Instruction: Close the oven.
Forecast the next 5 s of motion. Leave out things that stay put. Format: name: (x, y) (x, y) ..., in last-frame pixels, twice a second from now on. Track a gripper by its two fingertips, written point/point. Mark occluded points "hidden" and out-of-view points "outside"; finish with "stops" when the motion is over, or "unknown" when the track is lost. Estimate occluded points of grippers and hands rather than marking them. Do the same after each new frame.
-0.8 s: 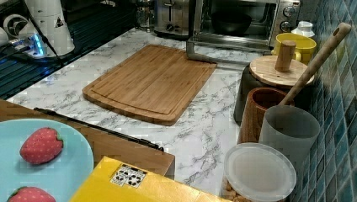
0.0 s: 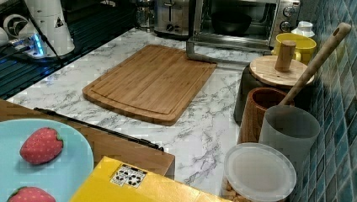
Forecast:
glass toaster oven door: (229, 52) (229, 52) (229, 52) (229, 52) (229, 52) (229, 52) (229, 52) (229, 52) (229, 52) (230, 48) (230, 44)
black robot gripper: outside outside (220, 42)/(203, 33) (221, 52)/(204, 42) (224, 55)/(209, 45) (228, 56)/(215, 46) (230, 57)/(219, 49) (229, 60)/(219, 53) (228, 62)/(220, 57) (229, 56)/(221, 51) (229, 49)/(222, 45)

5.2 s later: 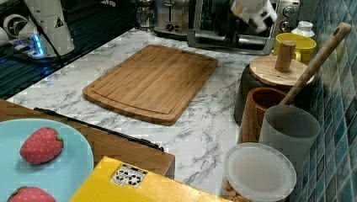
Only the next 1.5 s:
glass toaster oven door: (230, 42) (232, 35) (234, 27) (235, 20)

